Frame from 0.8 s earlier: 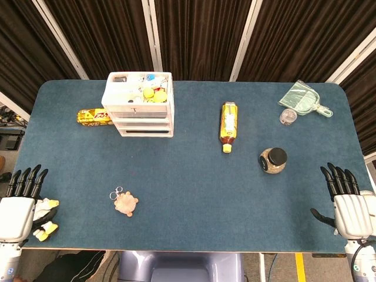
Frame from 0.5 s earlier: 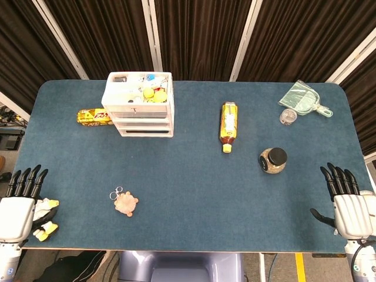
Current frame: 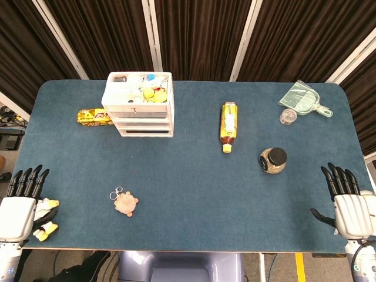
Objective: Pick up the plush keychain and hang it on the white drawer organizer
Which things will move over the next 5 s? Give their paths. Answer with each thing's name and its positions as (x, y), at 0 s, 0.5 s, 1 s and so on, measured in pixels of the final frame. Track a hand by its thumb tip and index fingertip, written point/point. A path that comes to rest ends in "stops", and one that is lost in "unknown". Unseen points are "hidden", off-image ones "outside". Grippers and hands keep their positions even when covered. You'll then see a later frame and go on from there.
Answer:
pink plush keychain: (125, 203) (125, 203) (125, 203) (125, 203) (125, 203) (125, 203) (125, 203) (126, 202) (125, 191) (129, 170) (135, 152)
left robot hand: (58, 210)/(48, 170) (61, 204)/(56, 164) (78, 190)/(76, 167) (99, 188)/(100, 175) (110, 193)/(112, 182) (114, 196)/(116, 189) (116, 196)/(117, 192) (117, 193)/(119, 190) (120, 179)/(122, 175) (127, 157)/(129, 154) (133, 139)/(135, 135)
right robot hand: (311, 209)/(322, 167) (313, 210)/(324, 168) (314, 210)/(326, 167) (315, 209)/(328, 167) (316, 209)/(329, 167) stops

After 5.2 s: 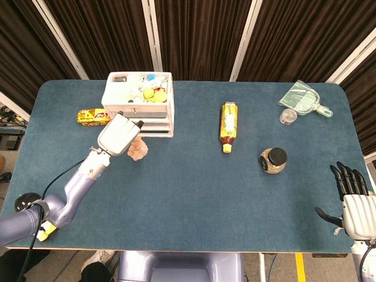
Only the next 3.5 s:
pink plush keychain: (137, 147) (144, 138) (142, 133) (136, 132) (139, 130) stops
left robot hand: (135, 133)/(137, 129) (137, 124)/(140, 120) (137, 120)/(139, 116) (135, 118)/(136, 114) (136, 115)/(137, 111) (136, 114)/(139, 108) (139, 113)/(147, 100) (136, 119)/(146, 102)

